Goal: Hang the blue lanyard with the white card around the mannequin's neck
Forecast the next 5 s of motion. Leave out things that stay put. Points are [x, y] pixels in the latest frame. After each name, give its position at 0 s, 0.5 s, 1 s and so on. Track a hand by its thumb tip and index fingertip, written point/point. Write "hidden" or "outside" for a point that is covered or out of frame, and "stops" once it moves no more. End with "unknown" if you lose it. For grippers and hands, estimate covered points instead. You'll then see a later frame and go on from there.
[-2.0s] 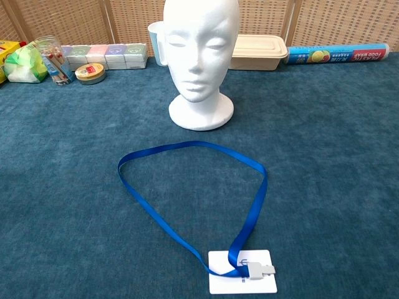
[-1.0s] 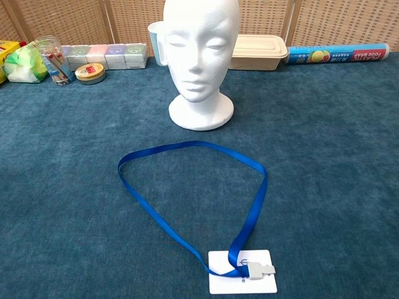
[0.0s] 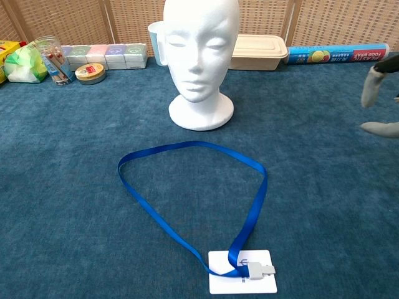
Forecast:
right robot hand: [362, 126]/[366, 106] [318, 144]/[325, 126] [286, 162]/[295, 147] [266, 166]/[276, 152] [252, 169]/[262, 155] [251, 170]/[261, 156] [254, 169]/[264, 159] [258, 164]/[268, 162] [253, 164]/[264, 164] stops

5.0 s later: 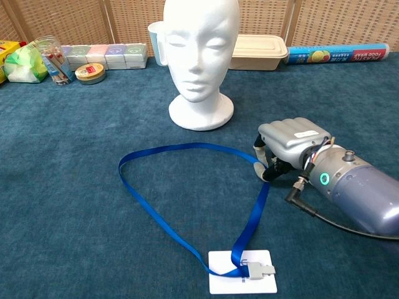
left robot hand: outside outside outside [83, 116]/[67, 108] [106, 132]/[91, 126] [124, 148]/[114, 143] [132, 158]/[123, 153] [136, 159]/[127, 154] [140, 161]/[129, 158] [139, 159]/[126, 158] [137, 158]/[122, 158]
right robot hand: [255, 163]/[266, 166] [254, 164]/[267, 168] [253, 161]/[266, 164] [255, 163]/[269, 168] [257, 166]/[271, 171] [261, 167]/[274, 173] [264, 168]/[277, 174] [266, 169]/[279, 174] stops

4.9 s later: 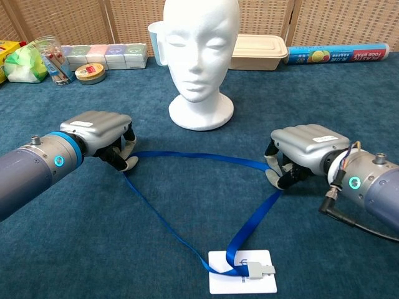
blue lanyard with white card: [214, 222] [214, 222] [214, 222] [215, 222] [215, 222] [216, 222] [216, 220] [214, 211] [211, 177] [212, 106] [214, 47]
left robot hand: [137, 158]/[123, 159] [138, 159]/[118, 154] [135, 162]/[120, 152] [135, 158]/[129, 152] [136, 158]/[127, 157] [135, 156]/[125, 157] [134, 151]/[123, 153] [130, 131]/[120, 133] [119, 87]/[108, 90] outside outside
right robot hand: [267, 170]/[280, 175] [268, 171]/[281, 176] [267, 171]/[280, 176] [267, 171]/[280, 176] [270, 171]/[283, 176] [272, 170]/[285, 176] [272, 168]/[285, 174] [273, 153]/[287, 158] [276, 110]/[291, 116] outside outside

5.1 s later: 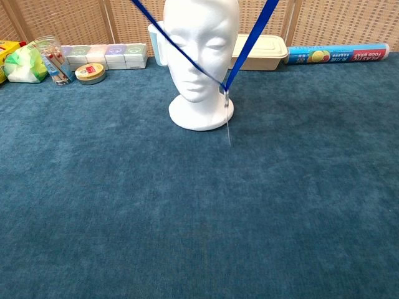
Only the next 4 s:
blue lanyard with white card: [214, 39] [209, 45] [208, 52] [211, 47] [208, 55] [208, 82] [209, 118] [209, 126] [209, 126]
left robot hand: outside outside outside outside outside outside [116, 1]/[109, 0] [68, 27]/[64, 2] outside

